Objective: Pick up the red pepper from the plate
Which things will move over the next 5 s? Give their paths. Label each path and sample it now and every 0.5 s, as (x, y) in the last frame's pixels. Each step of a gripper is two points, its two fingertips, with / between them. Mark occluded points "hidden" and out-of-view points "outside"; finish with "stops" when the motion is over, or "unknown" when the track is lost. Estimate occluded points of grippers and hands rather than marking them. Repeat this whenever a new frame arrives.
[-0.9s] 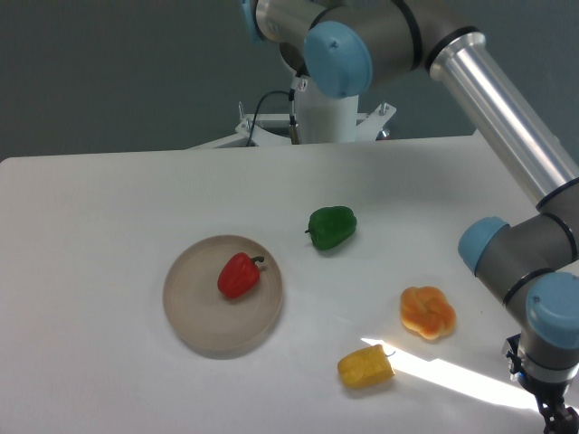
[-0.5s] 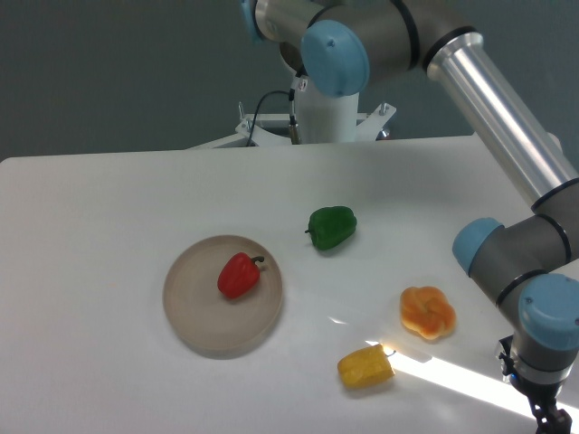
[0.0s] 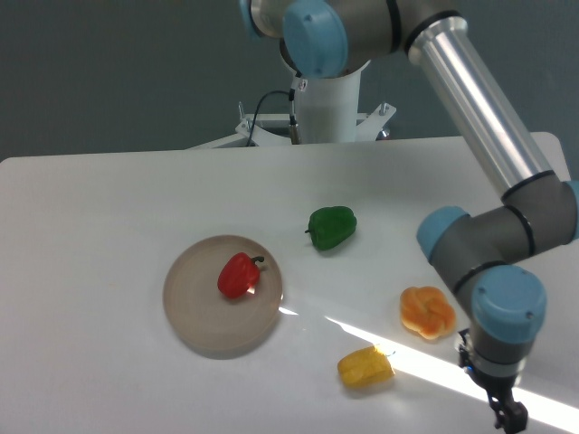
robot gripper: (510, 430)/(471, 377) (435, 367)/(394, 321) (357, 307)/(314, 270) (298, 272)/(258, 241) (269, 278)/(231, 249) (266, 276)/(229, 249) (263, 277)/(227, 252) (262, 282)/(226, 257) (258, 281)/(231, 262) stops

